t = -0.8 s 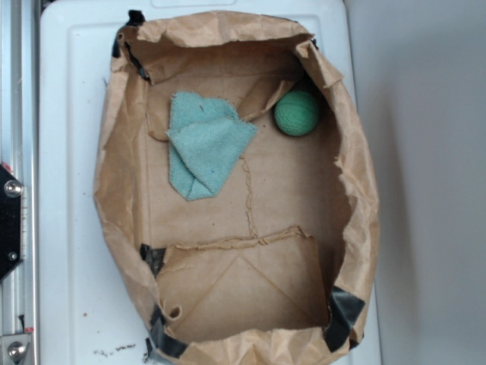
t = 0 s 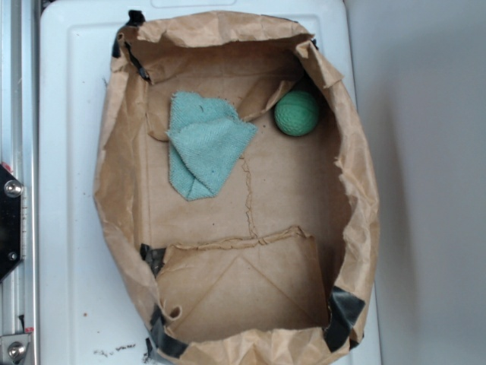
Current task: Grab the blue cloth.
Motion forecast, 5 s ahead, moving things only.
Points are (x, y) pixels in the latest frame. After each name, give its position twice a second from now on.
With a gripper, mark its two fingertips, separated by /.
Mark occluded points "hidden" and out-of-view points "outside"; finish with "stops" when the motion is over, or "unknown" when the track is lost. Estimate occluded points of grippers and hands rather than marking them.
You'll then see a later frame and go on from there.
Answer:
blue cloth: (207, 143) (207, 143) (207, 143) (207, 143) (207, 143) (207, 143) (207, 143) (207, 143) (207, 143) (201, 147) (181, 161)
black robot gripper: outside outside (181, 154)/(247, 149) (168, 149)/(230, 145) (168, 148)/(225, 144) (170, 148)/(223, 143) (174, 148)/(224, 143) (183, 149)/(227, 145) (193, 151)/(229, 146) (195, 152)/(207, 150) (166, 160)/(181, 157)

